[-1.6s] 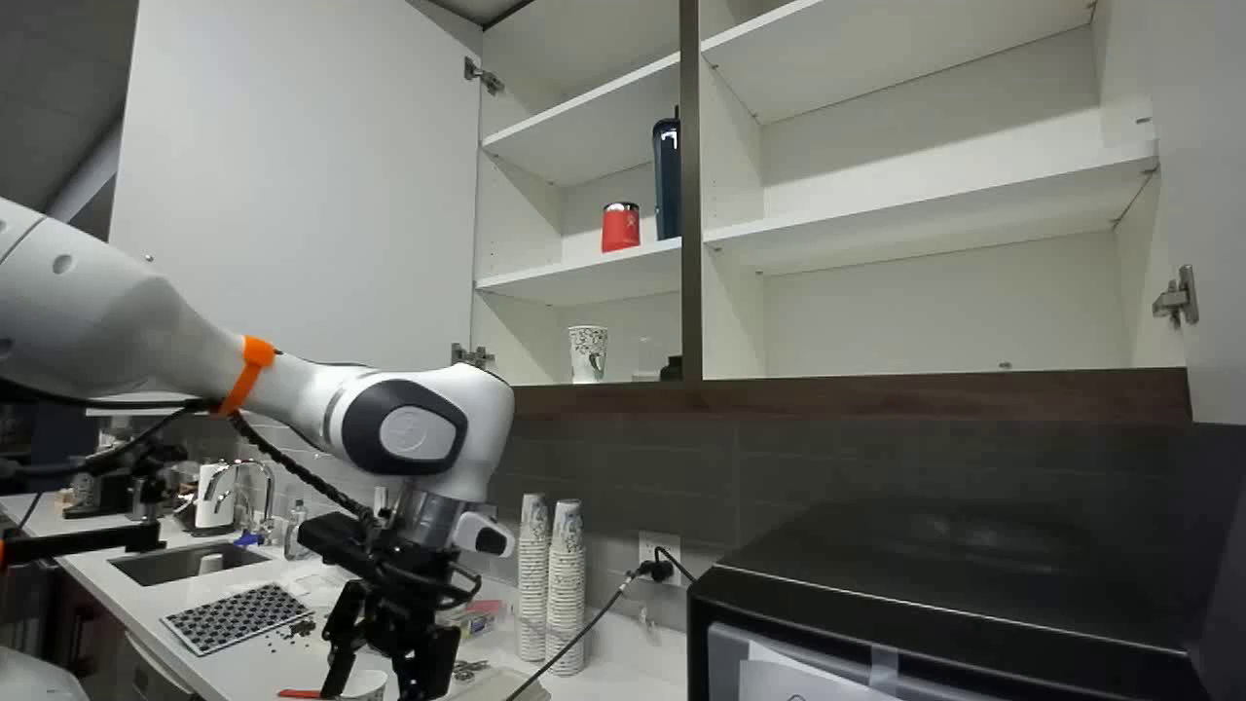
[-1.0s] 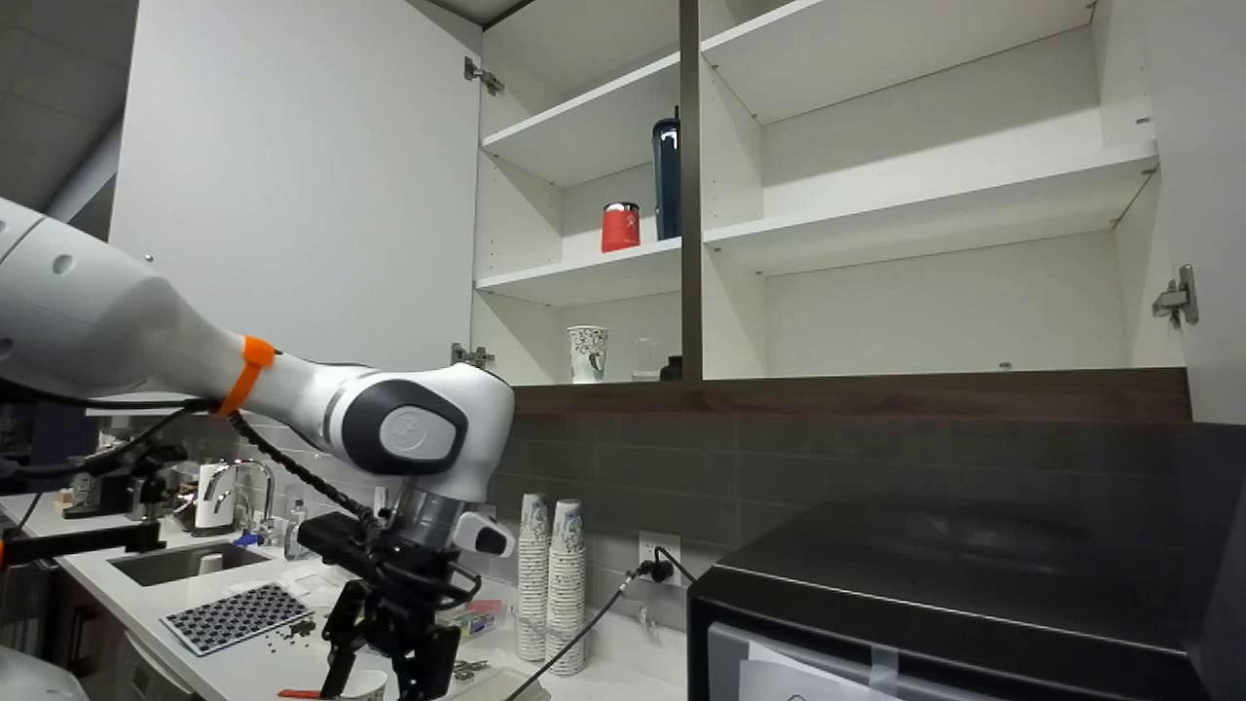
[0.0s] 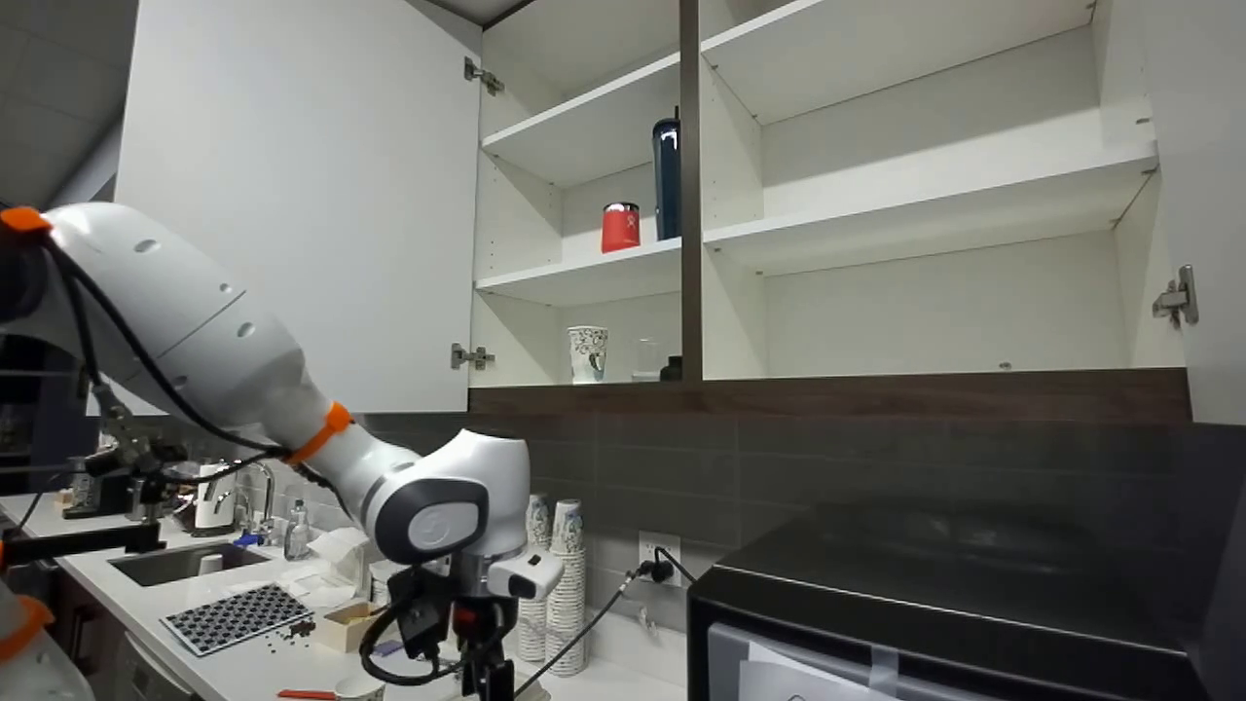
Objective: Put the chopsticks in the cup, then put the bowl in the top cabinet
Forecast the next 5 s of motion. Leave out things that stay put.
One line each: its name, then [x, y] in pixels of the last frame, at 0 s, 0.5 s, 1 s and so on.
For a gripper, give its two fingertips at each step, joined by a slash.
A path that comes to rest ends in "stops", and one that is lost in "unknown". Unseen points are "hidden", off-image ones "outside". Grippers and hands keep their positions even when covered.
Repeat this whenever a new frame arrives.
gripper: outside/[471, 696] outside outside outside outside outside outside outside outside outside outside

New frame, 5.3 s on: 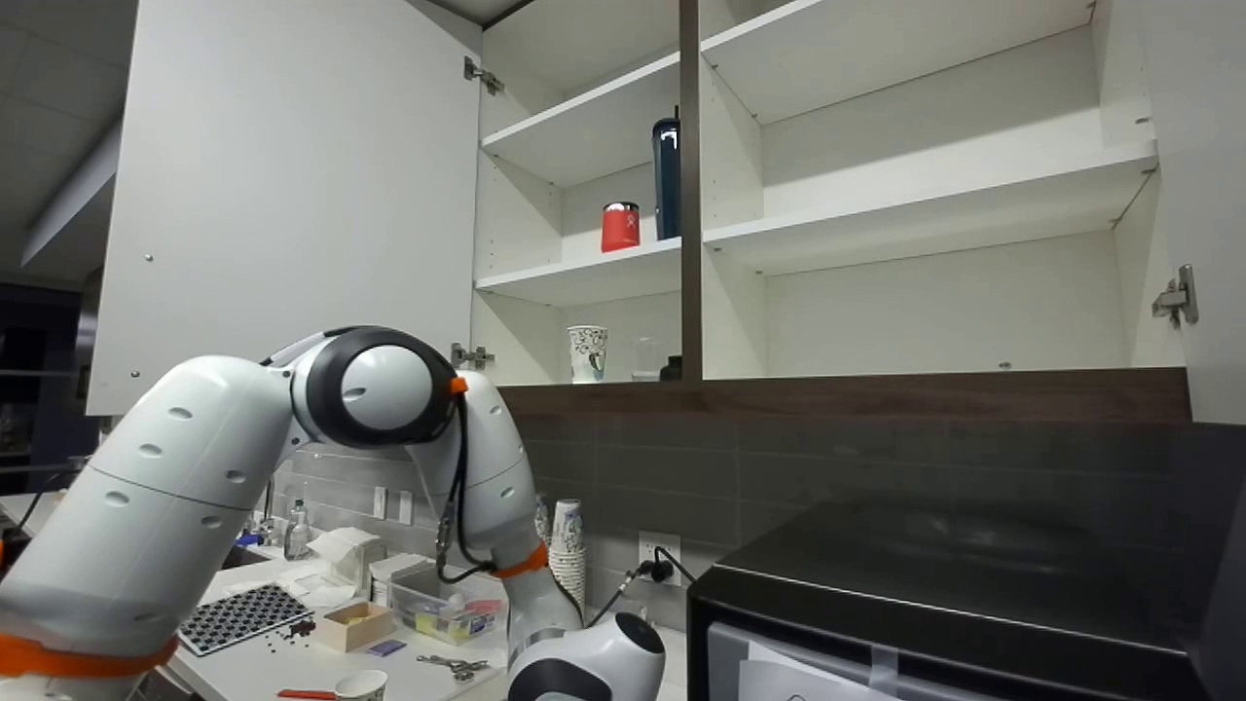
gripper: outside outside outside outside outside/[514, 699] [521, 690]/[518, 688] [507, 668]/[504, 666] [511, 655]/[509, 654] stops

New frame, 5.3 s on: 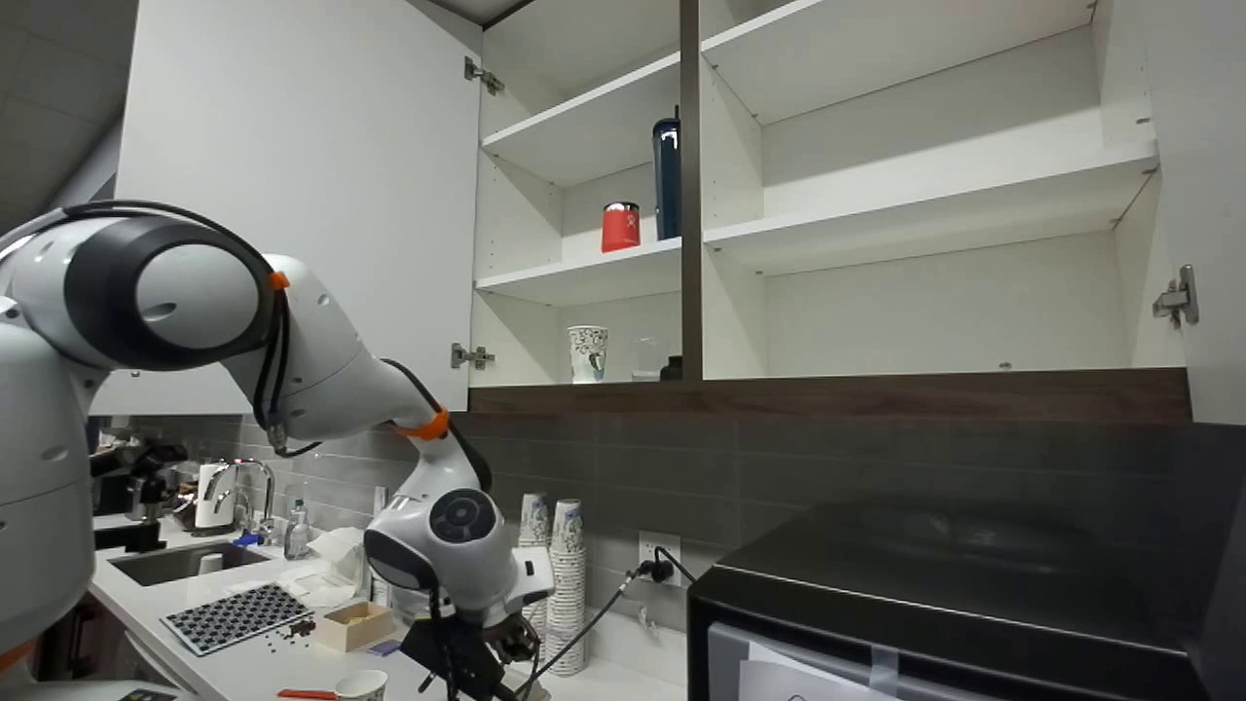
gripper: [508, 657]/[504, 655] [515, 663]/[512, 661] [516, 687]/[513, 686] outside/[511, 696] outside/[501, 694] outside outside outside outside outside outside

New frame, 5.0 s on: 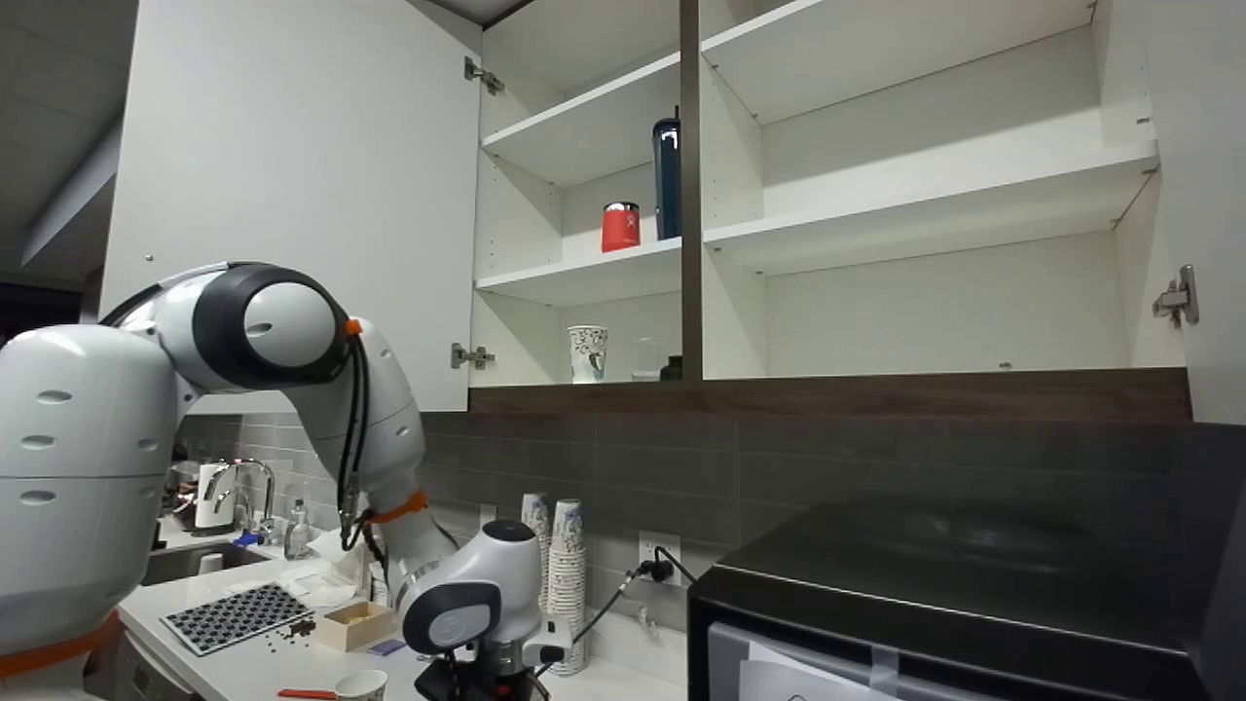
gripper: outside outside outside [519, 689]/[518, 688] [532, 699]/[531, 699] outside outside outside outside outside outside

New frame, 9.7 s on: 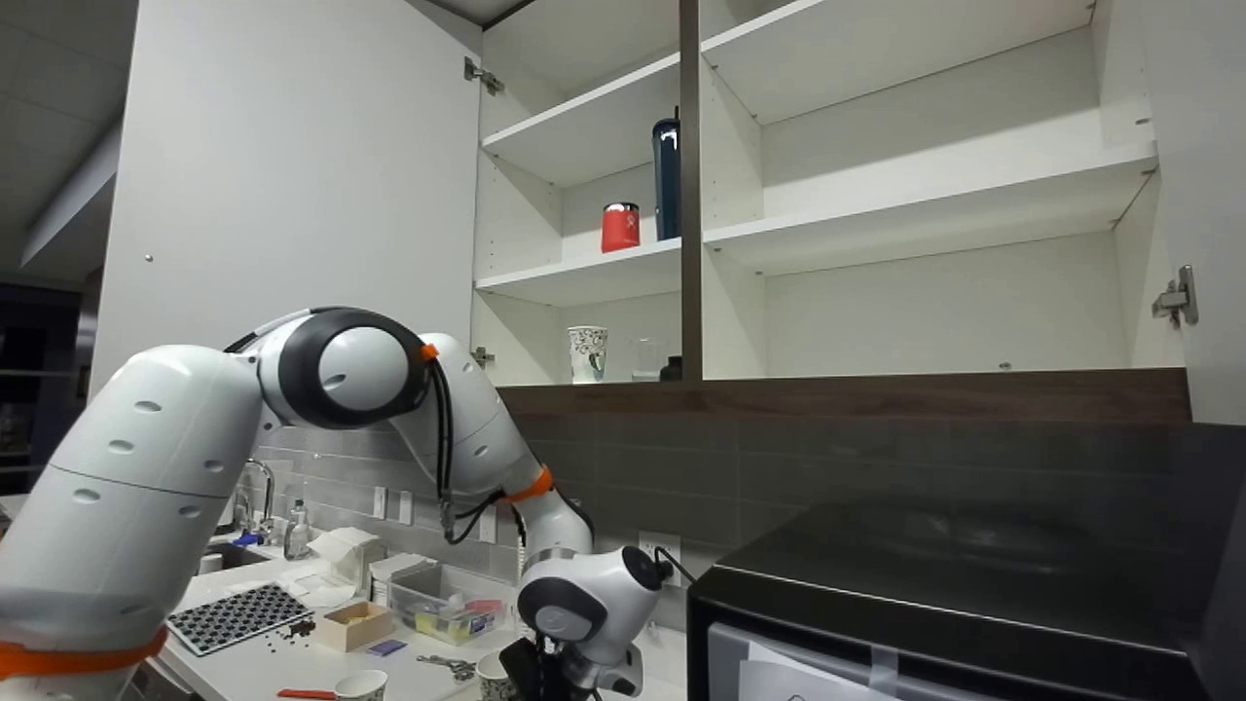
patterned paper cup: [500, 689] [476, 668] [458, 633] [456, 632] [456, 625] [445, 565] [437, 527] [437, 514] [442, 484] [443, 467] [448, 465]
blue-patterned paper bowl: hidden [466, 695] [448, 668] [446, 668] [446, 662] [435, 599] [427, 558] [428, 544] [433, 512] [436, 494] [442, 493]
gripper: outside outside [478, 681]/[477, 680] [475, 681]/[474, 680] [477, 674]/[476, 673] [467, 611]/[466, 610] [461, 563]/[461, 562] [462, 558]/[461, 558] [461, 520]/[461, 519] [460, 502]/[460, 502] [472, 491]/[472, 490]

